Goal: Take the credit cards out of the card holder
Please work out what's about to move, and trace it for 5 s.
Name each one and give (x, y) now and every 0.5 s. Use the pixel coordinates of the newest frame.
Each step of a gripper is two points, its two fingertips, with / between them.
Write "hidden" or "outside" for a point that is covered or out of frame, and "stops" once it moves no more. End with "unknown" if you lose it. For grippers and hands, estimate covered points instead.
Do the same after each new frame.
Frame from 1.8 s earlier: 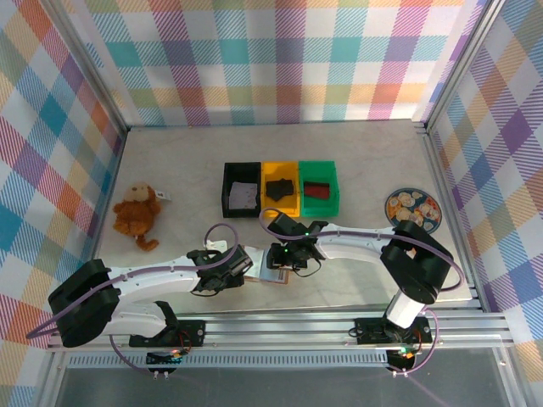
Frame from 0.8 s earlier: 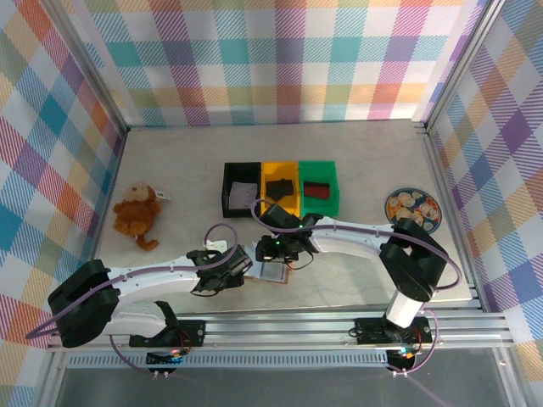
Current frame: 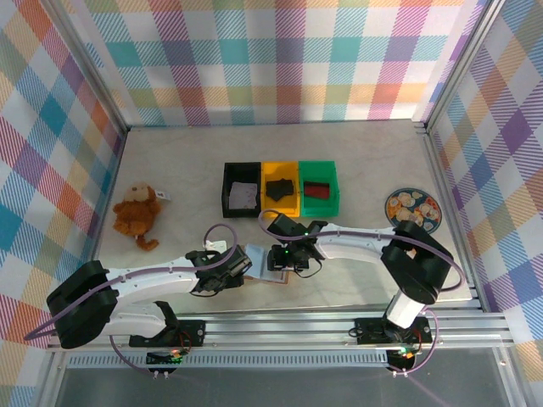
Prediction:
robot's left gripper: (215, 274)/(237, 273) (215, 274)/(237, 273) (215, 274)/(237, 273) (216, 274)/(238, 273) (214, 271)/(237, 269) (215, 272)/(237, 271) (225, 267)/(247, 264) (244, 260)/(263, 255) (255, 262)/(271, 256) (259, 264)/(271, 258) (262, 264)/(271, 260)
robot's right gripper: (274, 261)/(286, 261) (270, 260)/(281, 261) (260, 253)/(270, 254) (245, 255)/(256, 255) (243, 256)/(254, 256) (244, 250)/(256, 251) (266, 247)/(277, 248) (278, 255)/(288, 256) stops

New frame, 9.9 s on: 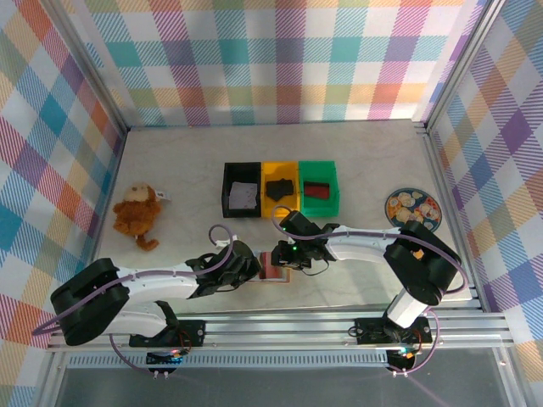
red credit card: (269, 265) (269, 265) (268, 265) (268, 265) (266, 266) (259, 268) (250, 276) (248, 282) stops
robot's left gripper: (259, 262)/(259, 262) (258, 263)/(262, 261) (258, 263)/(263, 261) (263, 262)/(264, 262) (260, 262)/(260, 262) (252, 263)/(252, 263) (243, 262)/(243, 262) (241, 263)/(241, 263) (226, 273)/(240, 266) (224, 279)/(239, 272) (226, 283)/(241, 276)
robot's right gripper: (276, 257)/(284, 259) (275, 258)/(283, 259) (274, 258)/(283, 259) (274, 258)/(283, 259) (273, 257)/(281, 259) (272, 258)/(281, 259) (272, 258)/(281, 259) (271, 258)/(280, 259) (271, 263)/(281, 264) (261, 267)/(270, 267) (257, 276)/(265, 277)

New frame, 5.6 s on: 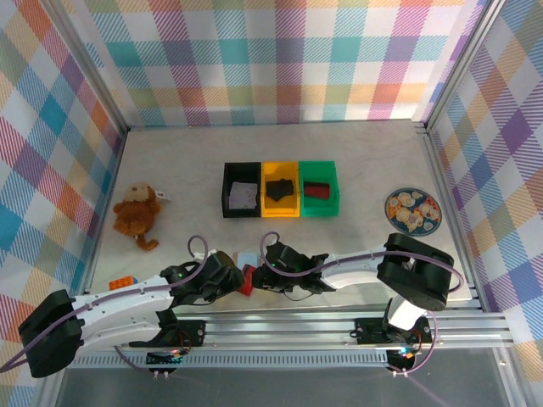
red credit card: (248, 281) (247, 280) (247, 280) (245, 280) (244, 279) (243, 279) (243, 278) (269, 256) (295, 234) (302, 232) (285, 259)
robot's left gripper: (226, 284)/(241, 278) (225, 286)/(241, 279) (225, 286)/(240, 279) (225, 287)/(240, 280) (225, 287)/(240, 280) (225, 287)/(240, 280) (225, 286)/(241, 279) (224, 277)/(241, 269) (222, 268)/(243, 261) (228, 257)/(252, 255) (248, 253)/(266, 262)
robot's right gripper: (253, 275)/(261, 276) (254, 274)/(261, 275) (253, 276)/(261, 278) (248, 276)/(255, 278) (248, 276)/(253, 277) (248, 276)/(251, 277) (248, 275)/(248, 275) (250, 268)/(250, 268) (286, 238)/(287, 238) (318, 217)/(319, 217) (296, 256)/(296, 256)

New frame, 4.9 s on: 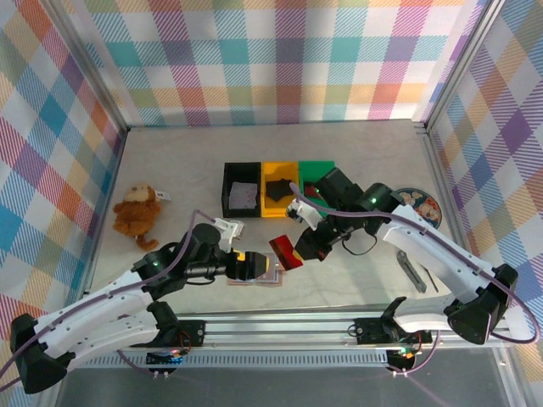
red credit card: (286, 253) (279, 287) (278, 289) (277, 288) (276, 287) (275, 282) (278, 249) (296, 207) (312, 199) (319, 200) (320, 199)
robot's left gripper: (248, 252)/(267, 259) (254, 257)/(263, 269) (262, 269)/(267, 278) (264, 268)/(270, 275) (267, 270)/(269, 273) (269, 273)/(269, 273) (263, 240)/(263, 240) (285, 201)/(285, 201) (302, 200)/(302, 200) stops
robot's right gripper: (298, 248)/(298, 247) (290, 279)/(290, 279) (288, 283)/(288, 282) (287, 281)/(287, 280) (287, 280)/(287, 279) (287, 280)/(288, 277) (302, 247)/(320, 221) (312, 212)/(324, 219) (319, 200)/(324, 210) (325, 198)/(326, 203) (326, 199)/(326, 200)

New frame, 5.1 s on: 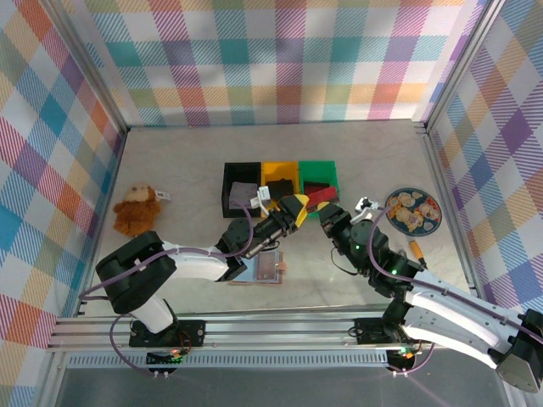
robot's left gripper: (305, 201)/(305, 195) (264, 185)/(275, 180) (236, 208)/(261, 208) (221, 213)/(249, 217) (221, 214)/(249, 219) (223, 216)/(252, 222) (226, 218)/(254, 223) (227, 218)/(255, 224) (226, 220)/(254, 225) (219, 244)/(247, 242) (218, 259)/(245, 252)
robot's right gripper: (328, 200)/(328, 200) (336, 198)/(336, 199) (329, 191)/(329, 191) (323, 184)/(324, 184) (322, 182)/(322, 183) (321, 186)/(321, 186) (321, 185)/(322, 189) (320, 176)/(322, 189) (315, 154)/(323, 173) (296, 202)/(311, 213) (276, 250)/(289, 253)

